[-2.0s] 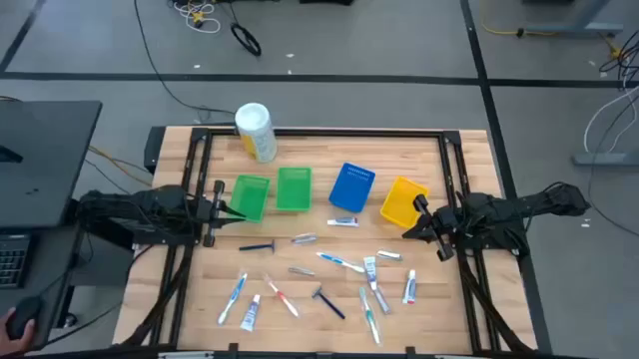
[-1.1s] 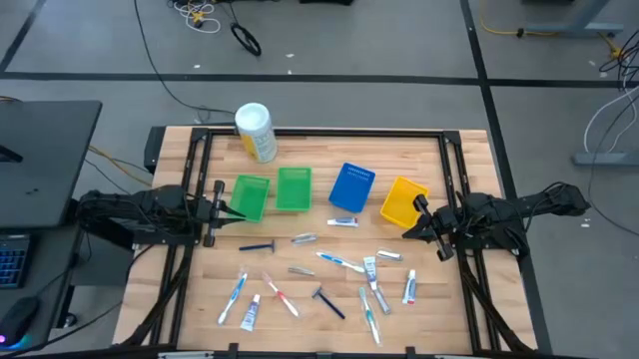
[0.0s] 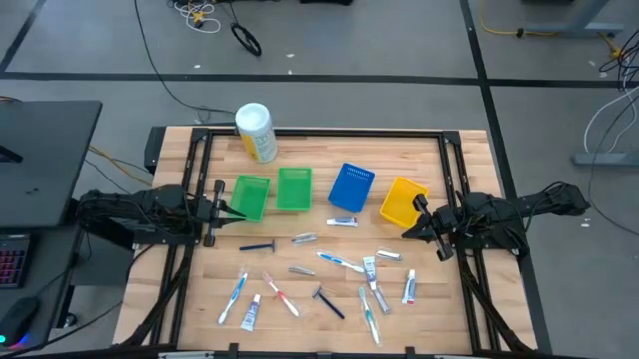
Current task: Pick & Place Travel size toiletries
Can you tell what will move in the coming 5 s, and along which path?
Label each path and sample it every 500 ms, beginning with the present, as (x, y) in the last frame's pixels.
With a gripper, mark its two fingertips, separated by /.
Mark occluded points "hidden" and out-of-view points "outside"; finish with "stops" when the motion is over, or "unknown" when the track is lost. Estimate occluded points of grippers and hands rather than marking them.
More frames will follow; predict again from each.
robot's left gripper: (246, 217)/(245, 220) (246, 217)/(245, 220) (246, 217)/(246, 219) (242, 222)/(242, 224) (238, 226)/(237, 229) (253, 216)/(252, 219) (258, 218)/(257, 224) (264, 233)/(263, 242) (261, 242)/(261, 251) (259, 242)/(259, 249) (265, 246)/(265, 248)
robot's right gripper: (403, 236)/(403, 236) (403, 236)/(403, 236) (403, 236)/(403, 236) (407, 227)/(407, 227) (410, 220)/(410, 220) (427, 158)/(427, 158) (420, 158)/(422, 154) (367, 171)/(375, 159) (350, 198)/(354, 185) stops

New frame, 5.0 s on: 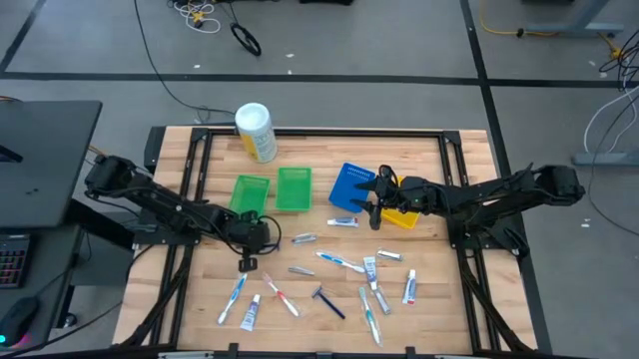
dark blue razor: (258, 246) (265, 240) hidden hidden hidden hidden hidden (247, 202) hidden (247, 202) (247, 202)
robot's left gripper: (265, 246)/(265, 248) (272, 229)/(273, 232) (256, 201)/(257, 204) (252, 195)/(254, 196) (251, 192)/(253, 194) (241, 200)/(243, 201) (245, 199)/(249, 202) (259, 190)/(264, 195) (266, 199)/(269, 206) (263, 220)/(265, 228) (255, 252)/(258, 258)
robot's right gripper: (350, 200)/(354, 187) (350, 200)/(354, 187) (350, 200)/(354, 187) (350, 200)/(354, 187) (350, 200)/(354, 186) (350, 200)/(353, 186) (350, 200)/(353, 186) (349, 197)/(353, 183) (339, 214)/(341, 200) (316, 229)/(317, 214) (317, 231)/(317, 216)

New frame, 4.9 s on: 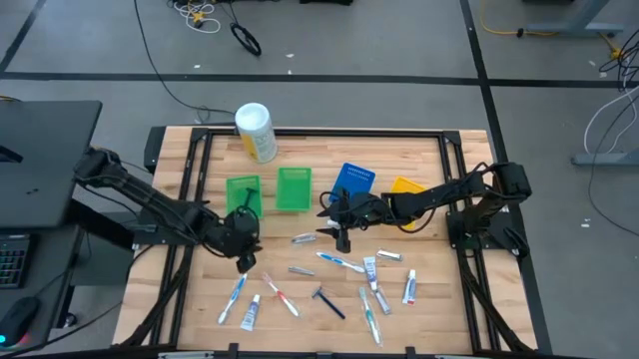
light blue and white toothbrush: (233, 298) (233, 298) (233, 298) (234, 294) (238, 282) (256, 239) (276, 201) (289, 184) (291, 190) stops
robot's left gripper: (259, 245)/(261, 251) (236, 278)/(240, 283) (232, 288)/(237, 292) (237, 283)/(242, 287) (242, 277)/(243, 277) (262, 234)/(262, 234) (294, 181)/(294, 181) (297, 182)/(297, 182) (295, 184)/(297, 187) (288, 183)/(292, 189) (275, 209)/(278, 216)

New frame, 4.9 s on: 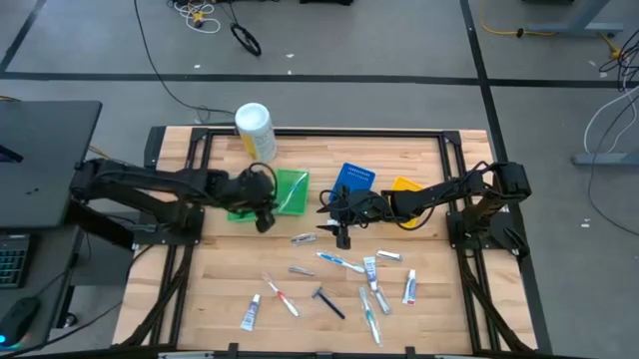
small toothpaste tube: (342, 221) (342, 221) (342, 221) (342, 221) (342, 220) (342, 219) (341, 222) (342, 217) (350, 180) (350, 174) (348, 175)
robot's left gripper: (277, 201)/(280, 208) (268, 212)/(272, 219) (266, 205)/(270, 212) (266, 200)/(270, 207) stops
robot's right gripper: (317, 227)/(317, 213) (328, 232)/(328, 219) (337, 238)/(337, 224) (340, 234)/(341, 220) (337, 228)/(339, 215) (338, 225)/(339, 215) (337, 228)/(337, 221) (333, 229)/(333, 223) (349, 182)/(351, 176) (347, 173)/(348, 166) (346, 173)/(348, 166)

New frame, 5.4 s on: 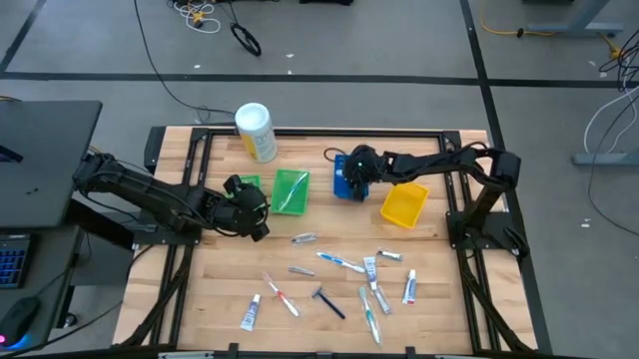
small toothpaste tube: (348, 179) hidden hidden (344, 192) stops
robot's right gripper: (345, 182)/(348, 170) (340, 194)/(342, 182) (336, 203)/(337, 190) (339, 210)/(340, 195) (344, 238)/(345, 223) (346, 243)/(346, 228) (380, 260)/(383, 246) (392, 263)/(396, 249) (394, 259)/(396, 251) (387, 256)/(388, 253) (385, 214)/(386, 210)

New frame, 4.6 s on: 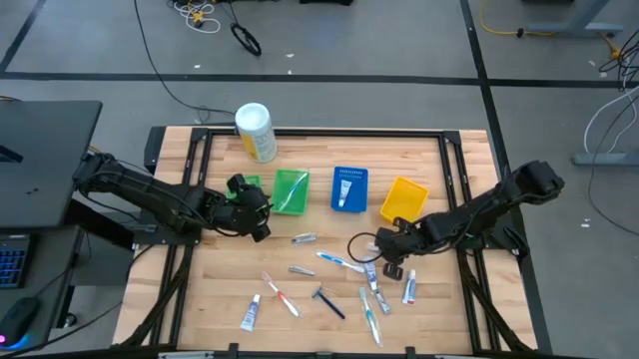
silver nail clipper: (379, 249) hidden hidden hidden hidden hidden hidden hidden hidden hidden (404, 200)
robot's left gripper: (270, 197)/(273, 204) (270, 197)/(273, 205) (270, 197)/(273, 205) (270, 197)/(273, 205) (270, 198)/(273, 205) (270, 203)/(274, 210) (273, 217)/(275, 224) (278, 243)/(278, 250) (279, 243)/(280, 250) (288, 243)/(288, 251) (294, 243)/(294, 251)
robot's right gripper: (381, 254)/(382, 251) (392, 206)/(394, 203) (407, 202)/(409, 198) (403, 203)/(408, 195) (390, 199)/(396, 191) (369, 204)/(373, 195) (356, 206)/(358, 196) (355, 207)/(357, 197) (354, 206)/(356, 196) (354, 219)/(355, 209) (347, 238)/(346, 227)

